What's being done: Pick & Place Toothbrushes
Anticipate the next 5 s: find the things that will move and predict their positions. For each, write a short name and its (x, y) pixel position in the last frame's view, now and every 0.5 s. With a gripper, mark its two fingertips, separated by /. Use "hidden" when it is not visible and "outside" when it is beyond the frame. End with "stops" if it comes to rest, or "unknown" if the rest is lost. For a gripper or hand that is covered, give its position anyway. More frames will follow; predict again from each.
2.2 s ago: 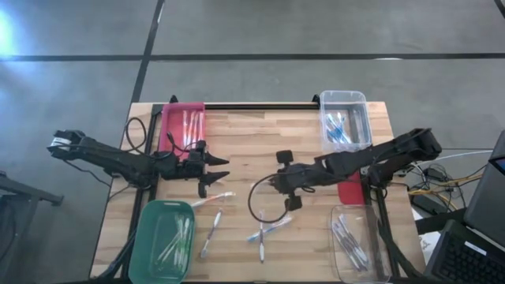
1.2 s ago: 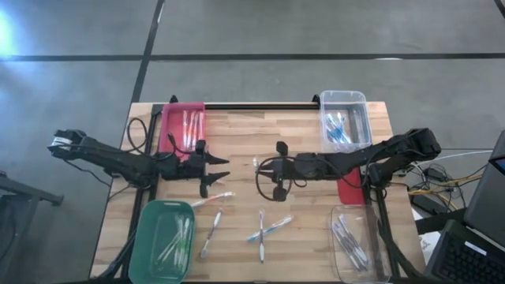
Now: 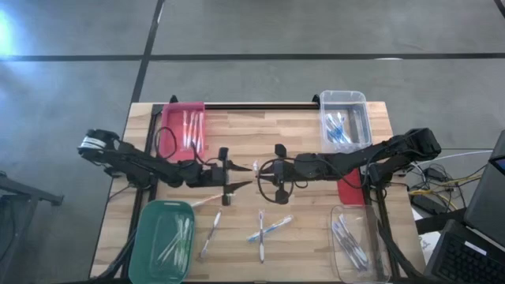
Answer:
pink wrapped toothbrush: (256, 170) (256, 171) (256, 172) (256, 174) (250, 170) (224, 151) (198, 131) (184, 126) (180, 130) stops
robot's left gripper: (251, 171)/(252, 182) (268, 173)/(268, 185) (262, 172)/(263, 180) (262, 175)/(262, 176) (262, 176)/(262, 177) (230, 135)/(231, 136) (191, 110)/(192, 110) (183, 115)/(184, 115) (178, 127)/(179, 127) stops
robot's right gripper: (255, 175)/(255, 174) (256, 176)/(256, 175) (256, 176)/(256, 175) (256, 176)/(256, 175) (257, 178)/(258, 173) (268, 176)/(270, 165) stops

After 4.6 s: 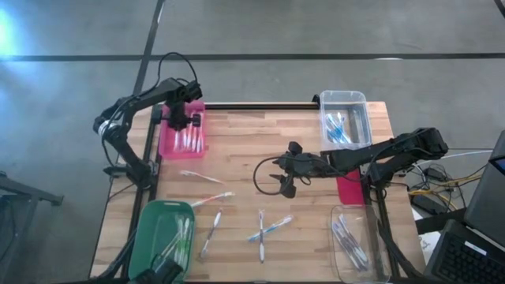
robot's left gripper: (176, 131)/(177, 131) (176, 129)/(177, 129) (174, 127)/(179, 128) (183, 121)/(189, 122) (200, 116)/(204, 117) (222, 132)/(225, 134) (230, 152)/(232, 157) (238, 181)/(239, 186) (237, 185)/(238, 190) (225, 174)/(226, 179) (215, 179)/(215, 184)
robot's right gripper: (269, 175)/(272, 163) (270, 176)/(273, 163) (270, 175)/(273, 164) (270, 175)/(273, 163) (270, 176)/(273, 163) (270, 175)/(272, 164) (268, 175)/(271, 163) (267, 195)/(267, 182) (274, 204)/(277, 194) (272, 227)/(277, 221) (260, 236)/(264, 233)

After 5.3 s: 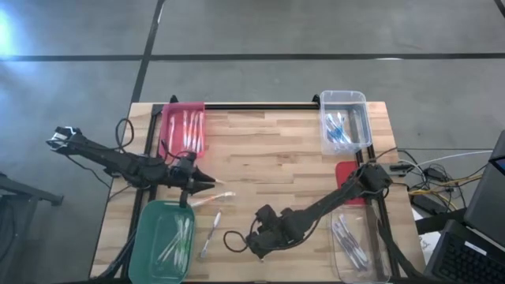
gray wrapped toothbrush: (261, 236) (261, 236) (263, 237) (265, 237) (267, 238) (290, 228) hidden hidden hidden hidden hidden
robot's right gripper: (262, 229)/(265, 228) (262, 224)/(265, 222) (258, 229)/(266, 225) (259, 228)/(265, 224) (262, 231)/(262, 231) (277, 225)/(278, 225) (300, 220)/(300, 220) (338, 230)/(339, 229) (349, 231)/(350, 230) (349, 233)/(349, 233) (350, 235)/(351, 234)

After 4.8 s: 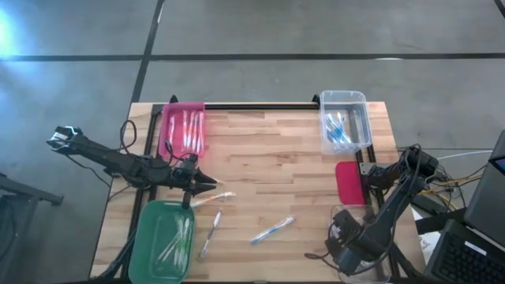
robot's left gripper: (217, 183)/(216, 188) (217, 183)/(216, 188) (217, 183)/(216, 188) (214, 183)/(214, 188) (202, 172)/(203, 176) (203, 170)/(205, 174) (203, 183)/(205, 188) (203, 193)/(205, 198) (210, 198)/(211, 203) stops
robot's right gripper: (348, 234)/(349, 233) (348, 236)/(352, 234) (344, 232)/(350, 229) (312, 185)/(315, 182) (298, 168)/(302, 164) (289, 162)/(295, 156) (282, 156)/(289, 148) (283, 159)/(290, 150) (284, 159)/(292, 149) (289, 158)/(298, 148) (290, 157)/(297, 149)

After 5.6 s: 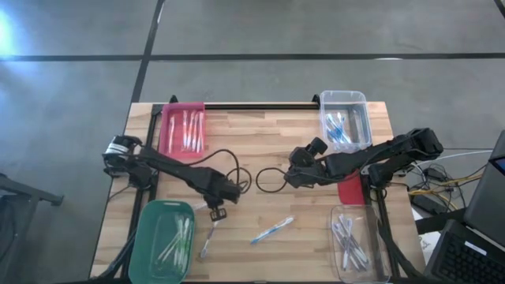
pink wrapped toothbrush: (215, 200) (216, 162) (190, 121) (186, 125) (181, 129) (178, 131) stops
robot's left gripper: (215, 201)/(215, 202) (222, 162)/(223, 163) (197, 118)/(198, 118) (181, 120)/(182, 120) (176, 125)/(177, 125) (176, 128)/(177, 128) (174, 127)/(176, 127) (173, 127)/(178, 128) (174, 124)/(179, 125) (186, 118)/(190, 119) (218, 138)/(221, 141)

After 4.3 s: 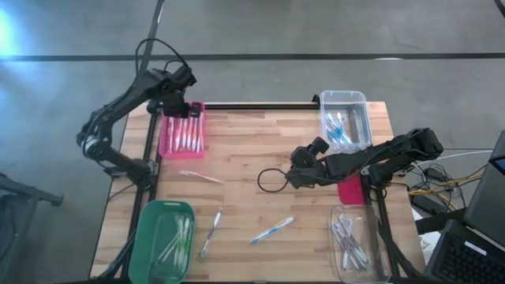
blue wrapped toothbrush: (272, 230) (272, 230) (272, 230) (272, 230) (272, 230) (272, 230) (272, 230) (271, 229) (269, 229) (253, 175) (249, 152)
robot's left gripper: (178, 118)/(183, 118) (203, 127)/(207, 129) (236, 166)/(239, 170) (245, 205)/(246, 210) (251, 218)/(254, 228) (256, 224)/(258, 235) (257, 234)/(259, 244) (254, 232)/(257, 239) (253, 230)/(253, 231) (240, 185)/(241, 186) (238, 162)/(239, 163)
robot's right gripper: (292, 156)/(299, 147) (288, 157)/(294, 150) (292, 159)/(296, 154) (300, 156)/(303, 153) (306, 154)/(308, 152) (315, 147)/(319, 144) (314, 148)/(319, 144) (314, 149)/(319, 145) (315, 150)/(318, 148) (314, 150)/(316, 149) (303, 157)/(306, 153)

